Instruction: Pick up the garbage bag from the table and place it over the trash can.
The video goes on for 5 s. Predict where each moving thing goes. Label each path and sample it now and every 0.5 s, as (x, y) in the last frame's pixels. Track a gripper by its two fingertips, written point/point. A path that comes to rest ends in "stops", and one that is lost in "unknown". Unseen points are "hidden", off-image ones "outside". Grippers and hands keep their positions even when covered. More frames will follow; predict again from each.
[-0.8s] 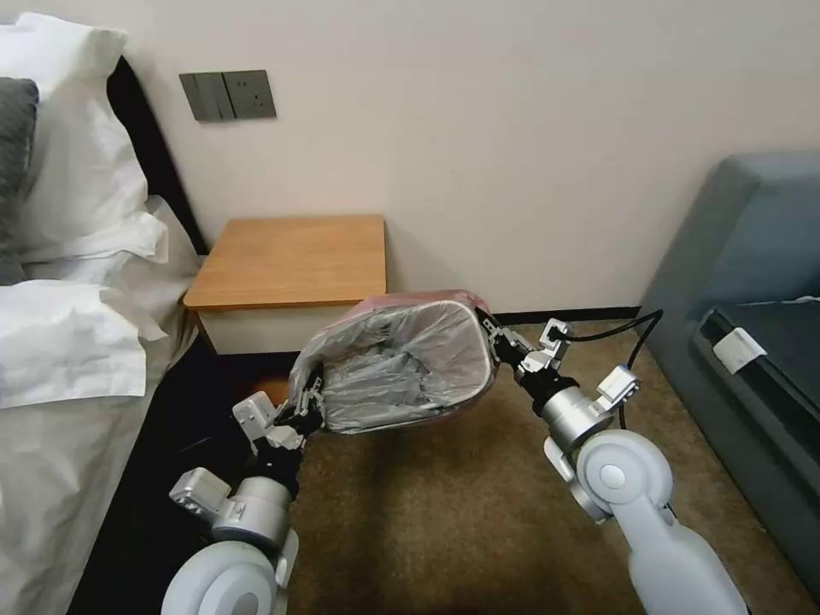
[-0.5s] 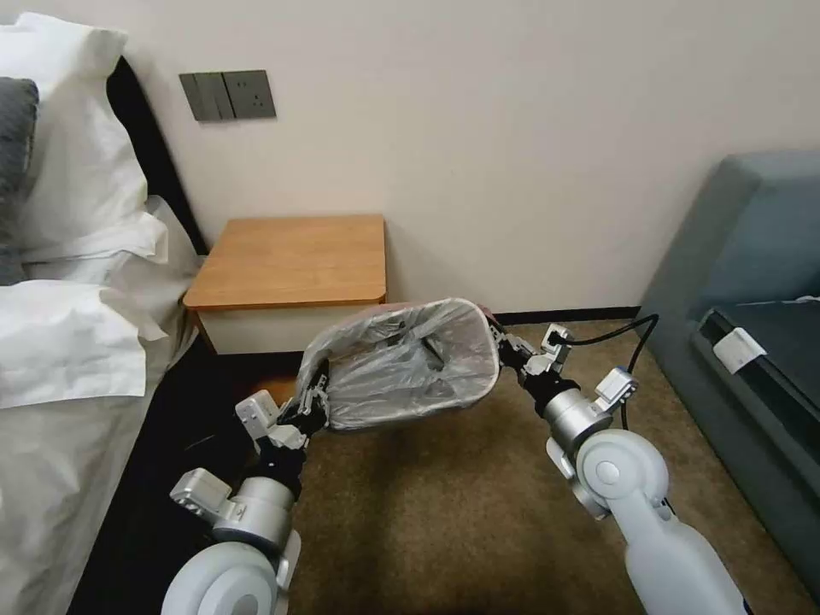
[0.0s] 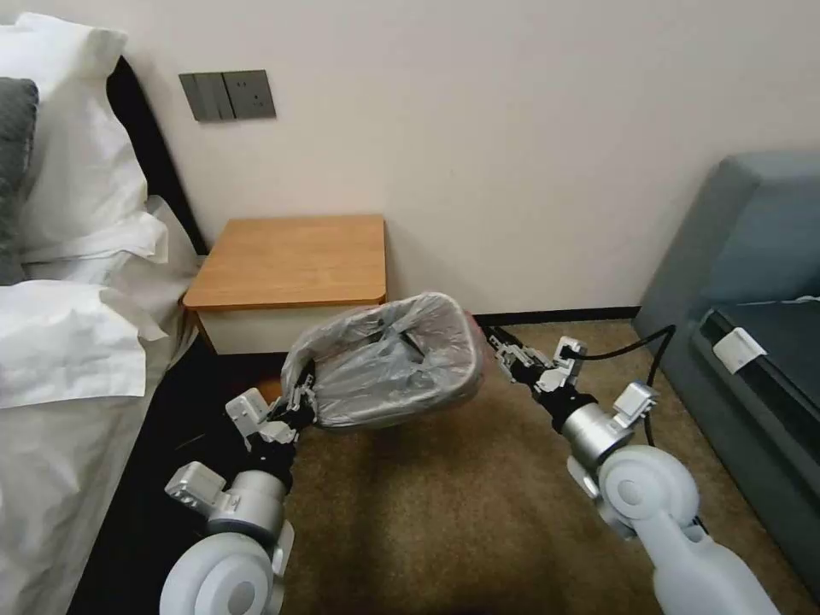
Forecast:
translucent gray garbage bag: (386, 361) (374, 381) (385, 382) (393, 382) (398, 381) (404, 380) (407, 380) (397, 376) (388, 389) (388, 420) (387, 446)
light green trash can: (388, 366) (378, 384) (388, 388) (396, 389) (401, 387) (406, 386) (409, 387) (400, 383) (391, 394) (389, 427) (389, 455)
robot's left gripper: (308, 364)/(311, 362) (304, 377)/(307, 376) (315, 368)/(320, 367) (317, 354)/(322, 354) (321, 347)/(326, 348) (328, 346)/(333, 347) (333, 346)/(338, 347) (320, 352)/(325, 352) (318, 377)/(321, 376) (316, 421)/(319, 420) (321, 452)/(325, 451)
robot's right gripper: (498, 331)/(485, 328) (502, 287)/(462, 308) (356, 362)/(345, 386) (363, 373)/(363, 373) (367, 371)/(367, 372) (373, 367)/(373, 368) (374, 366)/(374, 366) (377, 364)/(376, 365) (378, 348)/(378, 349) (452, 290)/(421, 313) (501, 280)/(437, 316)

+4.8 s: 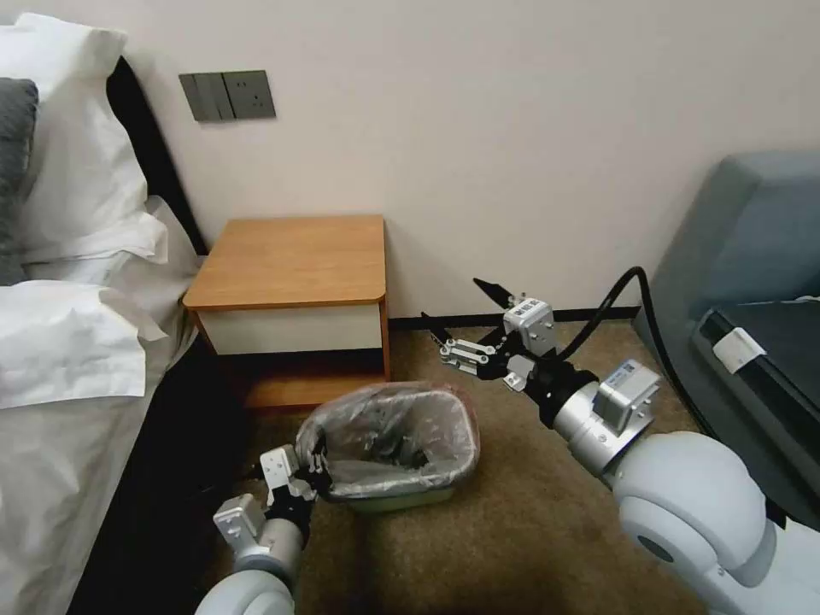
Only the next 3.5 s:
translucent gray garbage bag: (388, 441) (386, 454) (385, 463) stops
light green trash can: (389, 450) (388, 463) (387, 474) stops
robot's left gripper: (320, 440)/(324, 438) (323, 460)/(326, 458) (308, 465)/(333, 457) (287, 464)/(338, 449) (260, 386)/(324, 379) (135, 424)/(220, 411) (171, 436)/(251, 426) (172, 435)/(252, 426)
robot's right gripper: (480, 283)/(426, 318) (510, 278)/(445, 313) (513, 275)/(448, 309) (518, 281)/(452, 313) (573, 322)/(507, 340) (620, 372)/(544, 382) (597, 375)/(526, 385) (595, 375)/(525, 385)

